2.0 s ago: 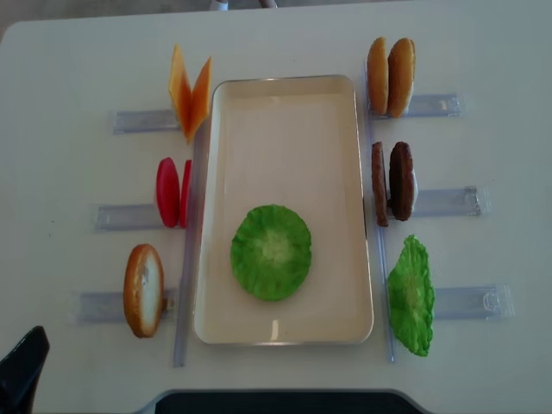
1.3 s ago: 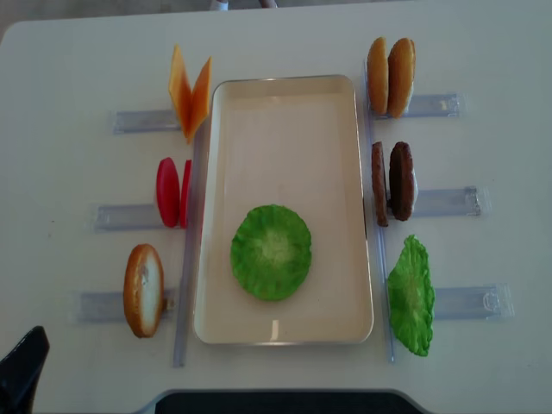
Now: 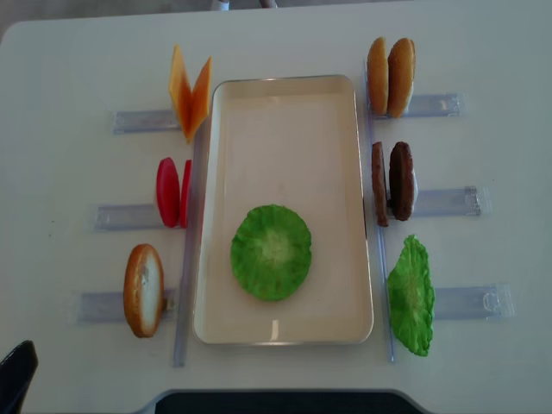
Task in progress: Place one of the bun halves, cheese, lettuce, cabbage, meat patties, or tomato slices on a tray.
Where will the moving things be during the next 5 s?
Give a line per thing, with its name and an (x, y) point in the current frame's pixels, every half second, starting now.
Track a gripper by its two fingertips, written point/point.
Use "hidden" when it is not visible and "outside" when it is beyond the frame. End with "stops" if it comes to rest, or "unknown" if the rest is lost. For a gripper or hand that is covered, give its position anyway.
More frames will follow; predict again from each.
robot's left gripper: outside/(41, 323) outside/(31, 293) outside/(42, 239) outside/(36, 182) outside/(55, 175) outside/(60, 177) outside/(60, 181) (59, 193)/(122, 182) (117, 202)/(180, 190) (125, 202)/(188, 186) (131, 203)/(193, 186)

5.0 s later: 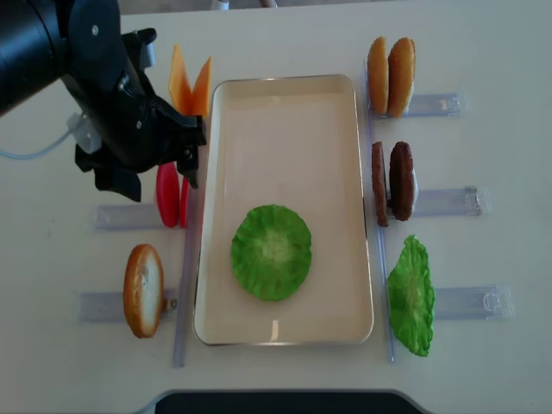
robot's left gripper: (132, 203)/(194, 186) (146, 193)/(206, 176) (159, 197)/(217, 180) (159, 199)/(217, 185) (159, 199)/(216, 185) (157, 200)/(214, 188) (160, 197)/(205, 188) (165, 195)/(198, 189) (167, 193)/(191, 189) (171, 198)/(189, 195) (175, 198)/(181, 197)

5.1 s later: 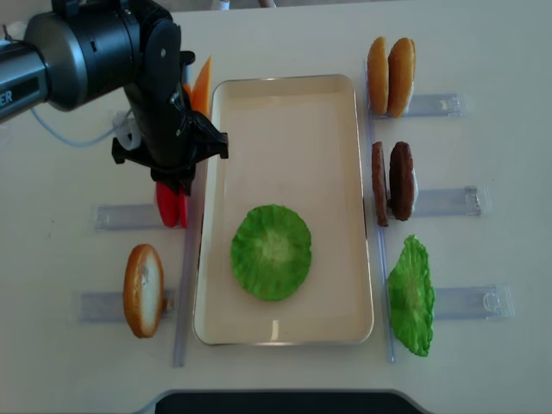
red tomato slice: (184, 193) (165, 179) (134, 165) (116, 215) (143, 237) (198, 229) (235, 240) (252, 232) (255, 224) (255, 216) (253, 211)
robot's left gripper: (175, 197)/(181, 197) (150, 170)/(156, 169) (117, 168)/(123, 167) (92, 212)/(99, 210) (138, 230)/(144, 229) (205, 220)/(209, 217) (235, 236)/(238, 234) (256, 234)/(259, 231) (256, 220)/(259, 218) (256, 216)/(259, 214) (251, 210)/(254, 208)

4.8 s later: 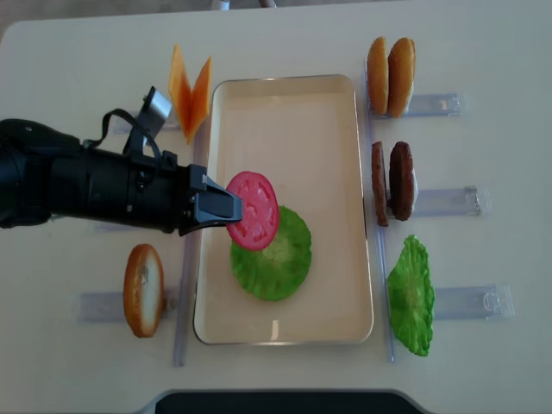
red tomato slice: (252, 210) (255, 214) (275, 237) (277, 238) (276, 236) (275, 234) (279, 241) (278, 242) (276, 246) (273, 249) (272, 249)
robot's left gripper: (251, 210)/(254, 208) (254, 211)/(257, 210) (282, 235)/(285, 233) (280, 242)/(283, 240) (280, 233)/(283, 231) (278, 233)/(281, 230) (281, 239)/(284, 237) (279, 240)/(286, 235) (271, 248)/(294, 228) (268, 258)/(293, 237) (250, 240)/(277, 221)

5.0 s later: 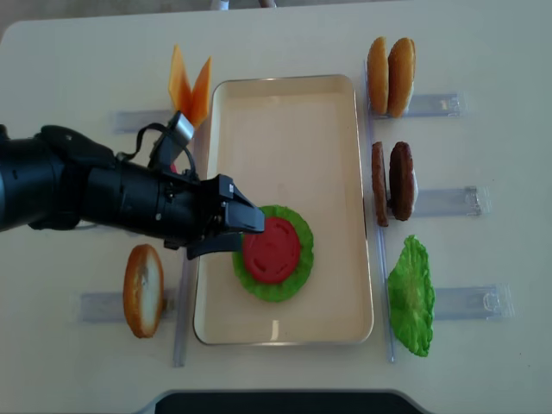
robot's left gripper: (250, 240)/(277, 221) (224, 200)/(255, 183) (210, 151)/(244, 138) (143, 153)/(183, 149) (78, 188)/(128, 188) (22, 200)/(74, 194) outside/(32, 202) outside/(11, 176) outside/(18, 194) outside/(33, 272) outside/(61, 316)

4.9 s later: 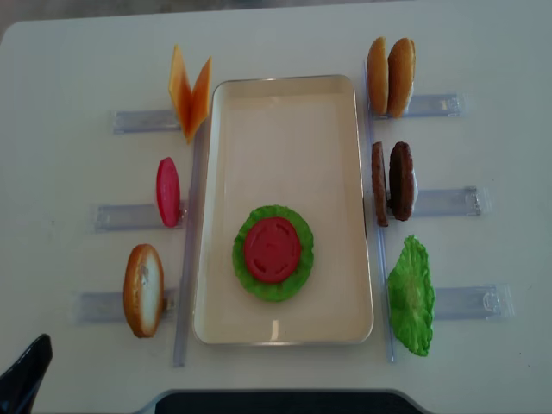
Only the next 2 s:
robot's left gripper: outside/(59, 314) (9, 311)/(70, 321) stops

